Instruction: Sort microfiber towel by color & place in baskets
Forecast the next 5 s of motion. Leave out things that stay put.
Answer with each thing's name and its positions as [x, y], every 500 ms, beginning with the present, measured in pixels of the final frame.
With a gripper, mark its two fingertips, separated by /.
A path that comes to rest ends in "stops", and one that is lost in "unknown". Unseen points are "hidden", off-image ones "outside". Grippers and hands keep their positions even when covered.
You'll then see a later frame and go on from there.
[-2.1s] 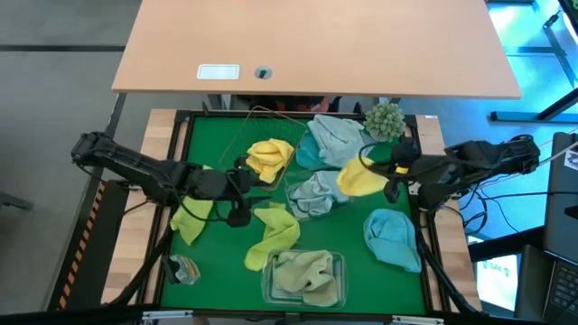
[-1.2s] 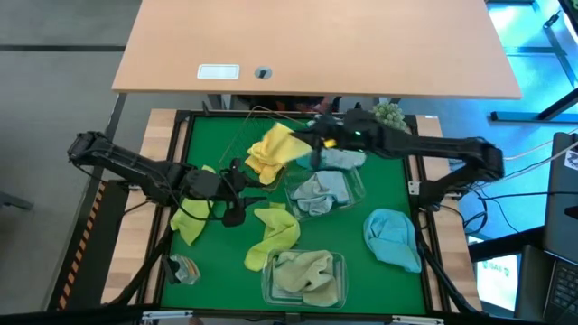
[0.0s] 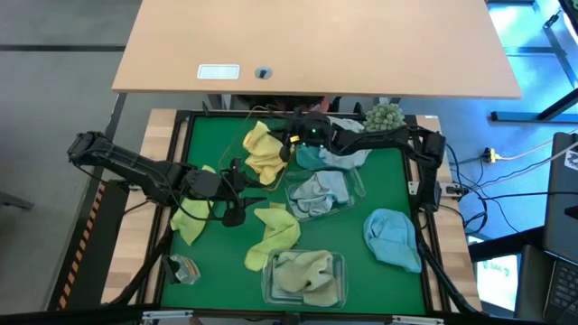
lime green towel with tag: [193, 208] [193, 208] [193, 208] [193, 208] [195, 207] [197, 207] [203, 208] [209, 209] [220, 211] [243, 212] [271, 216]
robot's left gripper: [266, 188]/[266, 199] [266, 188]/[266, 198] [262, 187]/[262, 197] [239, 198]/[241, 206] [208, 190]/[215, 196] [210, 194]/[217, 199] [211, 195]/[217, 200] [216, 200]/[217, 201] [229, 204]/[229, 204] [243, 199]/[244, 200] [269, 207]/[269, 207]
robot's right gripper: [268, 131]/[269, 130] [267, 136]/[270, 129] [272, 133]/[276, 121] [296, 133]/[300, 121] [317, 138]/[321, 125] [322, 144]/[326, 132] stops

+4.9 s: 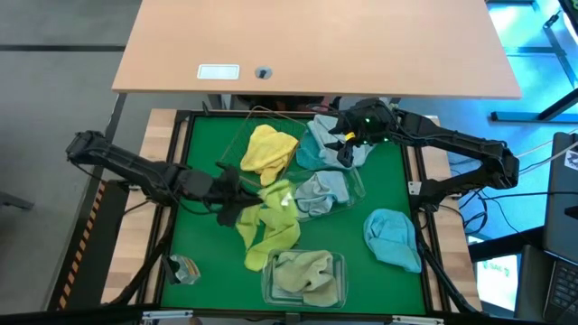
lime green towel with tag: [267, 211] [287, 237] [297, 259] [303, 276] [295, 277] [296, 277] [297, 278] stops
robot's left gripper: [264, 201]/[264, 201] [283, 232]/[283, 232] [295, 257]/[295, 257] [303, 270]/[303, 271] [289, 270]/[289, 270] [293, 270]/[293, 271] [295, 269]/[295, 275] [295, 273]/[294, 282] [293, 272]/[291, 281] [292, 270]/[290, 279] [294, 264]/[293, 273]
robot's right gripper: [325, 145]/[329, 133] [325, 145]/[329, 133] [325, 145]/[329, 133] [325, 145]/[329, 133] [325, 145]/[329, 133] [325, 145]/[329, 133] [325, 145]/[329, 133] [325, 145]/[329, 133] [326, 142]/[331, 129] [341, 126]/[348, 114] [353, 134]/[359, 125]

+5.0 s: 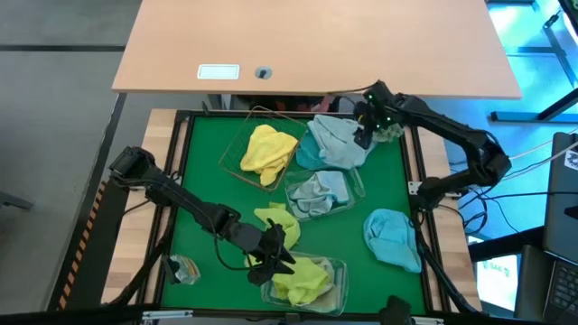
gray towel: [340, 141] [340, 141] [340, 141] [340, 141] [341, 140] [342, 137] [343, 135] [355, 118] [357, 122] [342, 144] [327, 166]
robot's right gripper: [353, 134]/[359, 125] [350, 142]/[354, 132] [350, 147]/[354, 137] [349, 145]/[354, 136] [350, 142]/[352, 137] [352, 135]/[353, 134] [358, 117]/[358, 117] [364, 92]/[364, 91] [374, 88]/[374, 88] [360, 126]/[360, 126] [331, 147]/[331, 147]

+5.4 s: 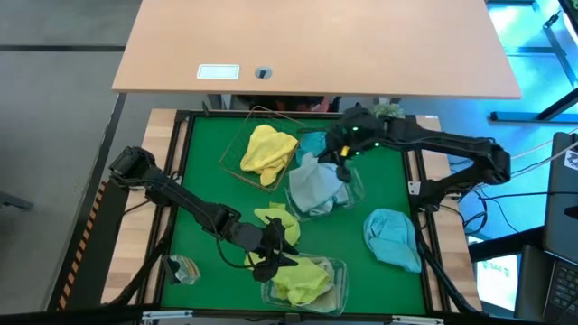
robot's left gripper: [298, 255]/[297, 264] [298, 255]/[297, 264] [298, 255]/[297, 264] [298, 255]/[297, 264] [297, 258]/[296, 267] [290, 250]/[290, 259] [280, 243]/[281, 252] [279, 225]/[282, 234] [274, 220]/[278, 228] [271, 216]/[275, 223] [272, 215]/[276, 222]
robot's right gripper: [315, 161]/[315, 161] [311, 174]/[311, 173] [322, 186]/[322, 186] [326, 189]/[326, 189] [324, 189]/[323, 186] [327, 181]/[326, 174] [329, 173]/[329, 165] [343, 168]/[341, 159] [358, 170]/[357, 161] [359, 175]/[359, 166] [355, 178]/[355, 170]

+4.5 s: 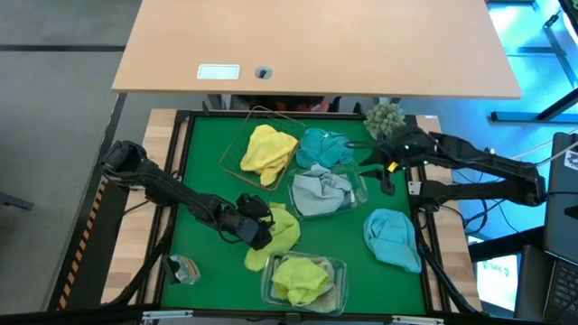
lime green towel: [275, 235] [275, 235] [275, 235] [275, 235] [277, 233] [289, 224] [299, 228] [301, 248] [308, 274] [309, 269] [308, 258]
robot's left gripper: [271, 216]/[275, 223] [272, 215]/[276, 222] [274, 218]/[278, 225] [274, 219]/[277, 223] [278, 222]/[278, 222] [285, 210]/[285, 210] [287, 213]/[287, 213] [284, 236]/[284, 236] [301, 265]/[301, 265] [309, 269]/[309, 269] [308, 240]/[308, 240]

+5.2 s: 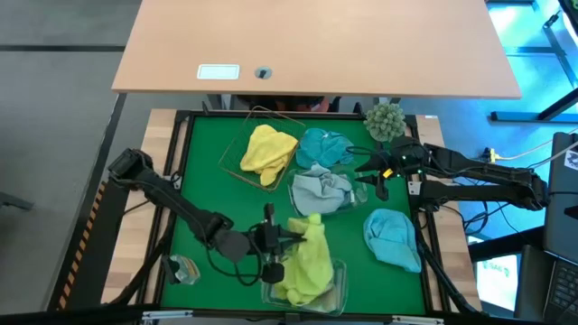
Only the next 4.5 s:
lime green towel with tag: [301, 280] [301, 280] [302, 280] [306, 281] [308, 282] stops
lime green towel: [308, 253] [307, 261] [308, 268] [312, 268] [315, 270] [316, 272] stops
clear plastic container: [304, 283] [304, 283] [306, 283] [310, 282] [314, 284] stops
beige towel: [308, 283] [308, 283] [309, 282] [315, 282] [318, 284] stops
robot's left gripper: [305, 239]/[305, 239] [297, 274]/[297, 274] [294, 281]/[294, 281] [295, 275]/[295, 276] [303, 278]/[303, 285] [302, 283]/[301, 291] [303, 287]/[301, 294] [301, 284]/[299, 291] [308, 251]/[309, 257] [308, 244]/[310, 251]

